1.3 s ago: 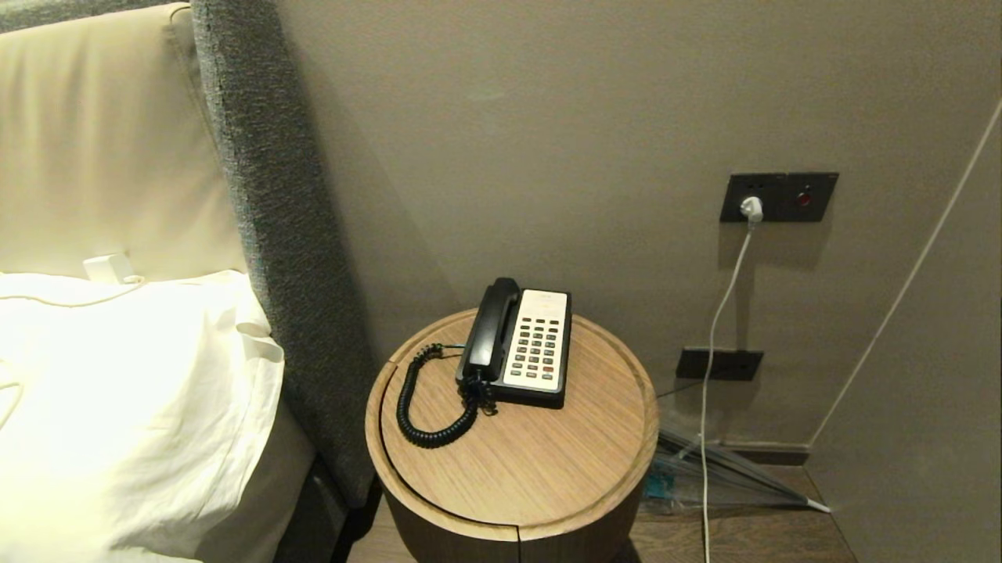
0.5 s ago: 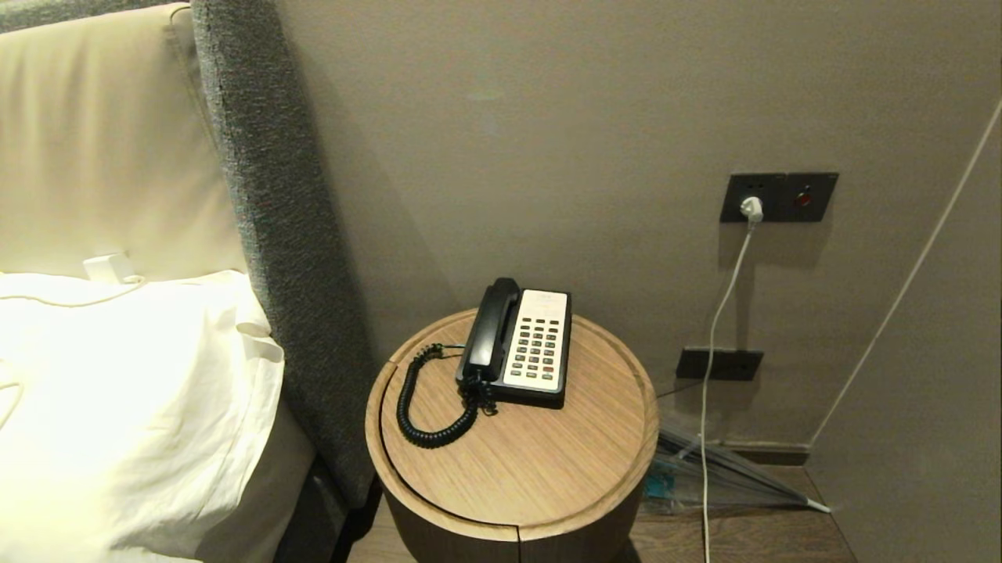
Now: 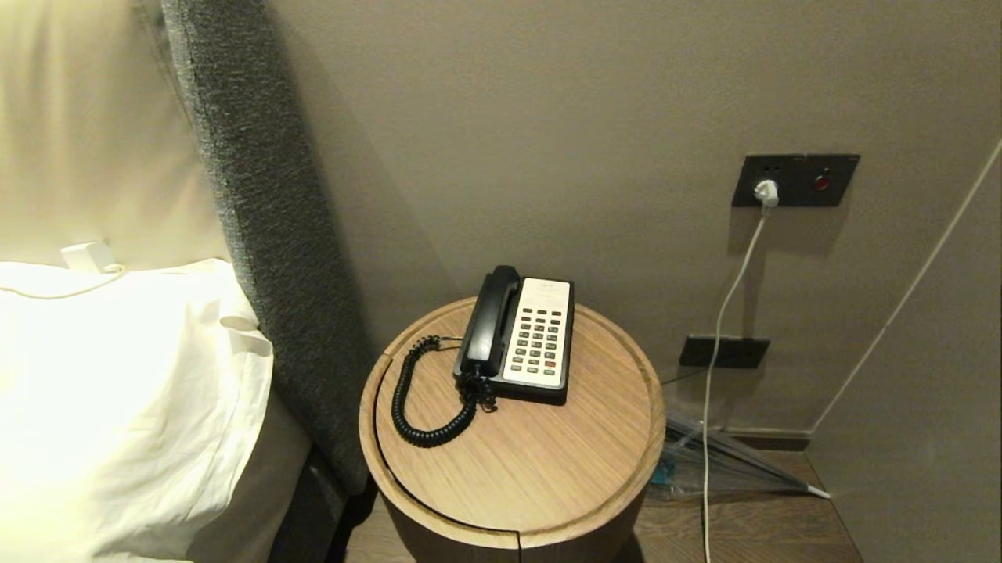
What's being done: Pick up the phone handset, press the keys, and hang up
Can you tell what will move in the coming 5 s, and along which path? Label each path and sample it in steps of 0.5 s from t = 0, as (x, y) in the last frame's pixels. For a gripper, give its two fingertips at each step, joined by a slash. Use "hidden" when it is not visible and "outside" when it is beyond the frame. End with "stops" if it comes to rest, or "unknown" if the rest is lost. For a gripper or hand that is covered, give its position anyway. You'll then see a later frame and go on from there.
black phone handset: (490, 321) (488, 308) (487, 295) (485, 283) (483, 273) stops
phone base with white keypad: (517, 339) (518, 327) (519, 315) (520, 304) stops
robot's left gripper: outside outside outside outside outside outside outside (205, 242)/(208, 242) (396, 265)/(416, 272) (416, 241)/(492, 269) (425, 247)/(519, 287)

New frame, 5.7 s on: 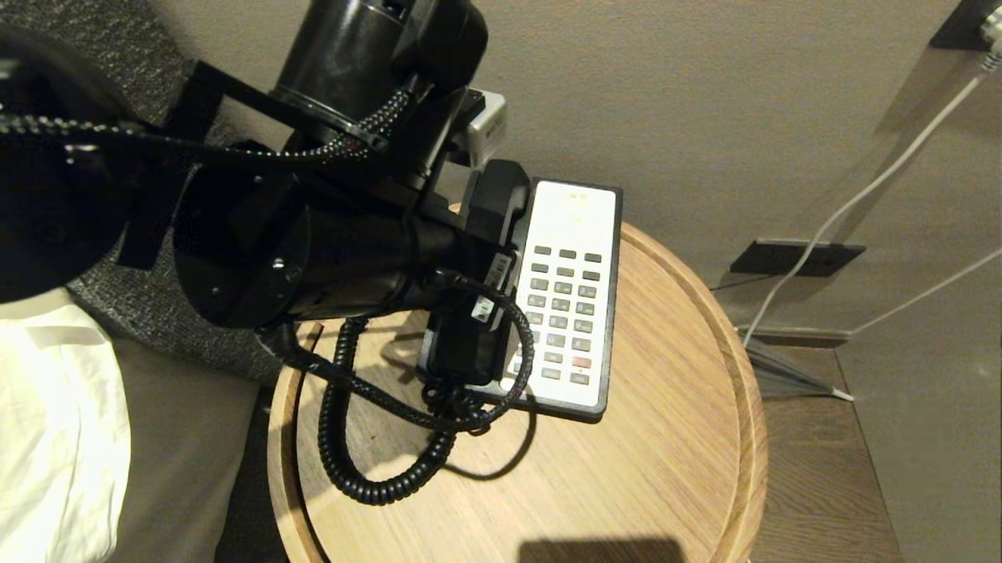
black phone handset: (481, 271) (472, 266) (435, 252) (262, 230) (81, 135) (12, 105) (4, 127) (8, 142) (8, 166) (7, 173) (6, 179)
robot's left gripper: (447, 252)/(506, 277) (450, 254)/(493, 271) (410, 220)/(456, 234) (244, 211)/(298, 214) (31, 123)/(50, 85) outside outside outside outside outside outside
robot's right gripper: outside outside outside outside outside outside outside (801, 250)/(802, 249) (666, 257)/(667, 257) (600, 268)/(602, 268) (577, 292)/(579, 292)

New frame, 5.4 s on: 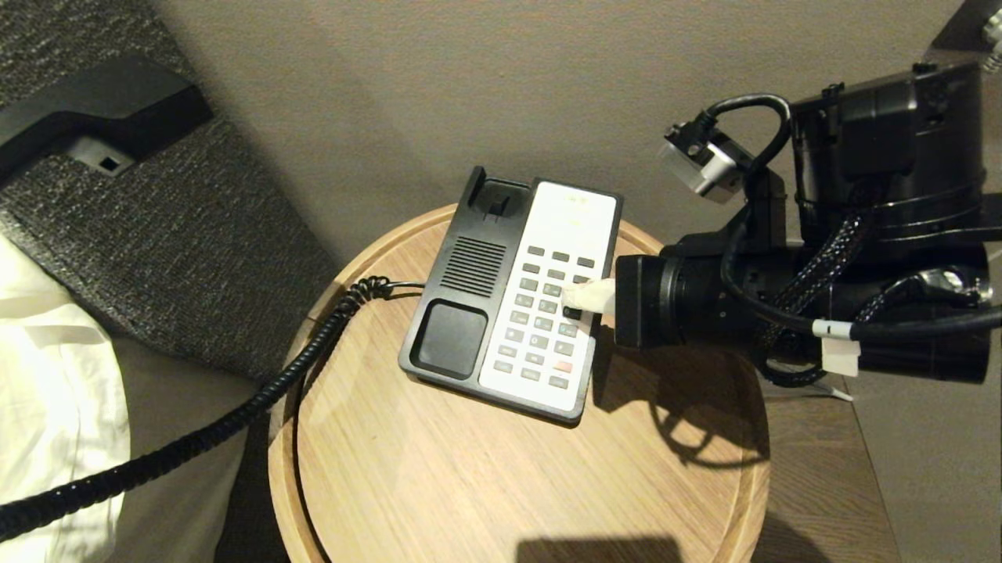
black phone handset: (5, 183) (5, 186) (5, 199) (8, 215) (16, 248) (22, 270) (24, 282) (22, 279) (21, 277) (22, 284) (31, 308)
robot's right gripper: (566, 295)/(568, 295) (567, 294)/(569, 294) (574, 288)/(576, 288) (575, 302)/(576, 302) (577, 299)/(579, 299) (580, 294)/(582, 293) (570, 301)/(572, 300) (568, 303)/(570, 303) (568, 316)/(570, 316) (565, 317)/(567, 317) (575, 321)/(577, 321)

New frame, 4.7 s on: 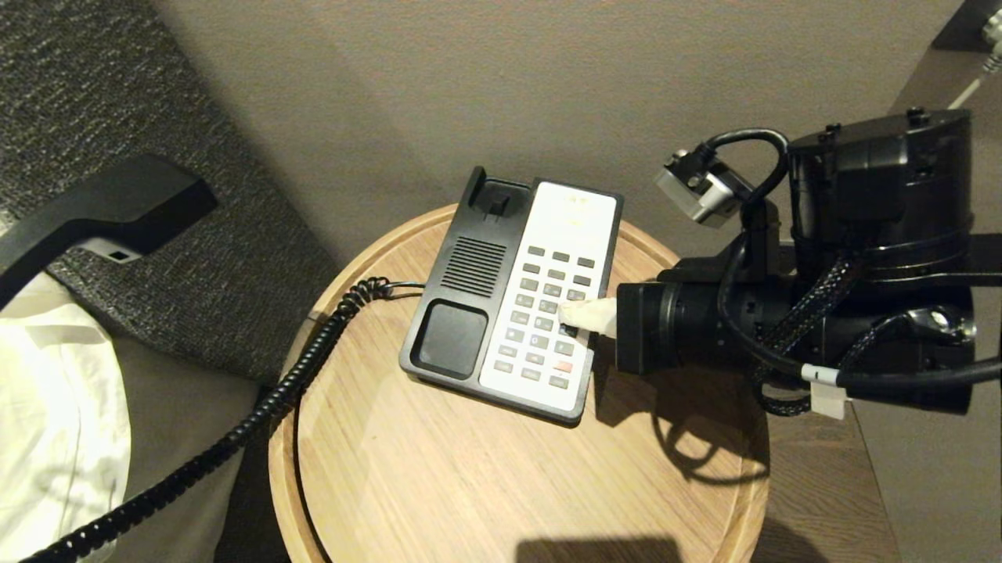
black phone handset: (23, 288) (35, 319) (30, 319) (27, 315) (28, 314) (26, 306) (36, 315) (78, 321) (186, 295) (370, 259) (421, 257)
robot's left gripper: outside outside outside outside outside outside outside outside/(10, 354) (145, 241)/(183, 230) (364, 209)/(417, 207) (425, 235)/(476, 240)
robot's right gripper: (568, 314)/(570, 313) (576, 341)/(578, 341) (574, 377)/(575, 376) (564, 374)/(566, 374) (561, 377)/(563, 377) (556, 384)/(558, 383) (557, 380)/(559, 379) (574, 362)/(576, 362) (632, 314)/(634, 313) (718, 281)/(720, 281) (765, 275)/(767, 275)

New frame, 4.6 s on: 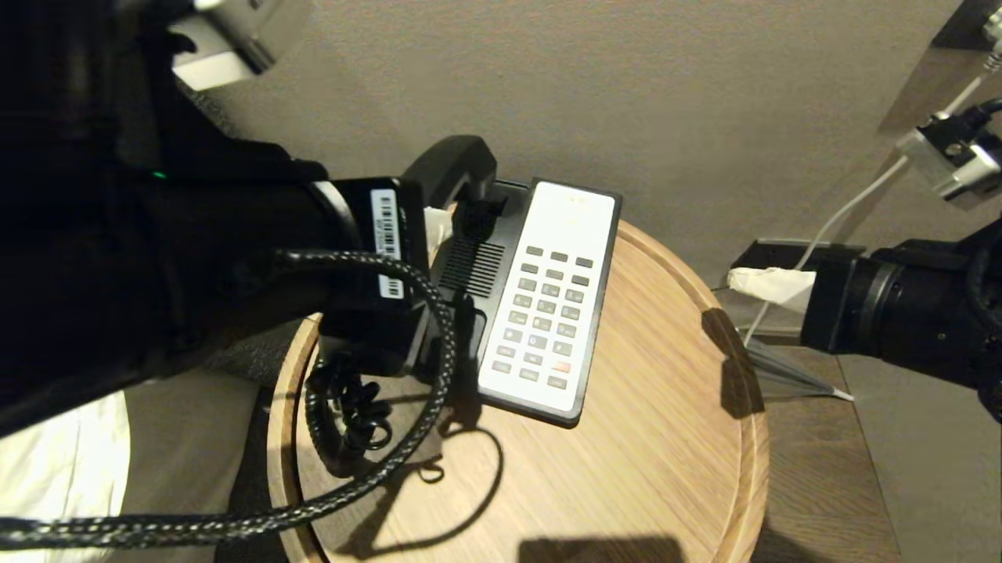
black phone handset: (407, 252) (424, 258) (442, 265) (456, 270) (460, 266) stops
robot's left gripper: (386, 219)/(440, 219) (433, 233)/(484, 238) (430, 262)/(477, 270) (430, 257)/(476, 263) (433, 255)/(476, 263) (436, 250)/(479, 258) (440, 251)/(483, 259) (438, 250)/(480, 257) (429, 253)/(489, 265) (412, 235)/(505, 250) (365, 192)/(450, 196)
robot's right gripper: (733, 278)/(735, 278) (770, 274)/(771, 275) (782, 270)/(783, 270) (792, 269)/(794, 270) (799, 268)/(801, 268) (804, 272)/(806, 272) (806, 280)/(808, 280) (806, 289)/(808, 289) (805, 292)/(807, 292) (803, 302)/(805, 302) (789, 298)/(791, 298)

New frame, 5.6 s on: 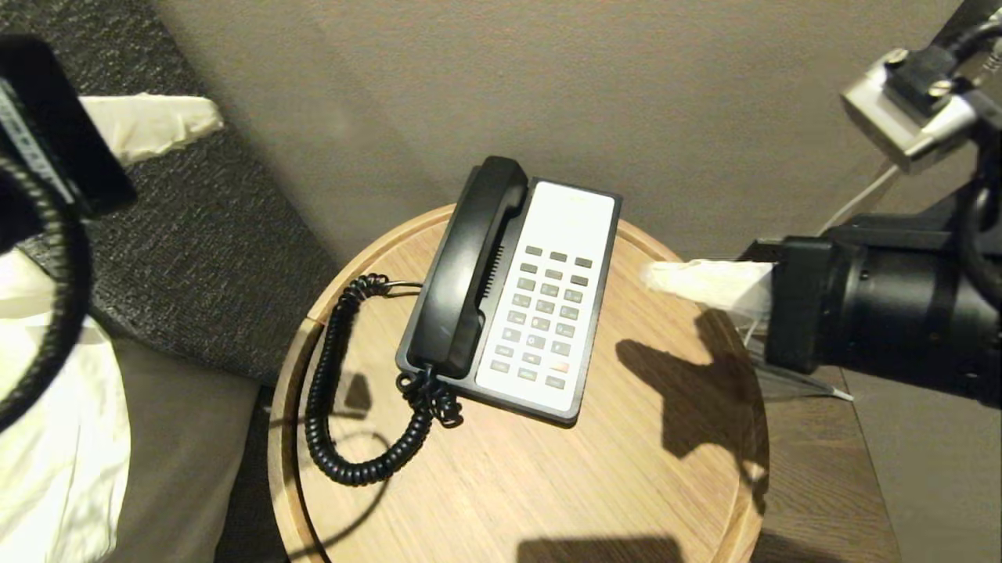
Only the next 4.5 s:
robot's left gripper: (202, 111)/(207, 110) (54, 60)/(58, 57) (24, 47)/(27, 44) (26, 49)/(30, 46) (24, 46)/(27, 43) (13, 42)/(17, 39) (16, 52)/(20, 48) (34, 83)/(37, 80) (29, 82)/(33, 79) (14, 76)/(17, 73)
robot's right gripper: (647, 276)/(649, 276) (546, 361)/(548, 361) (546, 385)/(548, 384) (547, 383)/(549, 382) (554, 376)/(556, 376) (558, 382)/(560, 381) (555, 369)/(558, 368) (559, 368)/(561, 367) (555, 376)/(557, 375) (550, 385)/(552, 384)

